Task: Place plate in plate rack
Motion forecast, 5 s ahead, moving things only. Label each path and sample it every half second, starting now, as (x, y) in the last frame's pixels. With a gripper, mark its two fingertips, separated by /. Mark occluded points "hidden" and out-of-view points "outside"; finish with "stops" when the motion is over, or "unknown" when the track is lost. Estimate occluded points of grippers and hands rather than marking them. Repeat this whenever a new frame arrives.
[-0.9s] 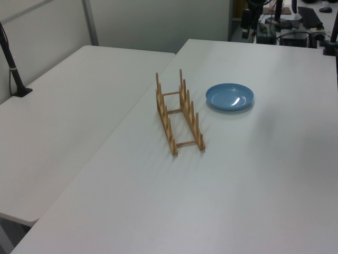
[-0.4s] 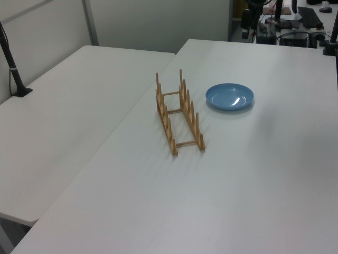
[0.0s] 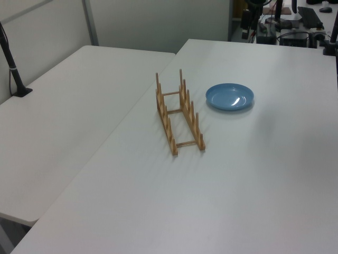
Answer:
blue plate: (230, 97) (230, 97) (230, 97) (230, 97) (230, 97) (230, 97) (229, 97) (224, 98) (223, 95) (213, 66) (198, 30)
black robot gripper: (245, 38)/(253, 29) (244, 40)/(253, 31) (241, 45)/(250, 35) (235, 58)/(244, 48) (235, 72)/(244, 63) (236, 84)/(242, 77) (232, 89)/(235, 85) (231, 89)/(233, 87) (230, 85)/(231, 83) (224, 54)/(225, 52) (209, 15)/(210, 13)

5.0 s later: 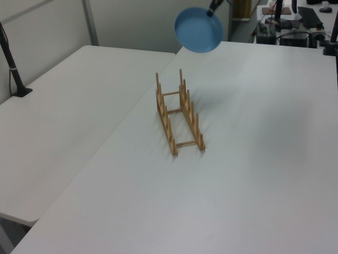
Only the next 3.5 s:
blue plate: (199, 30) (184, 26) (176, 43) (172, 61) (172, 74) (172, 80) stops
black robot gripper: (209, 15)/(210, 13) (191, 3)/(191, 1) (185, 21)/(184, 18) (182, 41)/(179, 37) (181, 51)/(175, 46) (174, 55)/(171, 51) (180, 61)/(192, 51) (217, 53)/(230, 43)

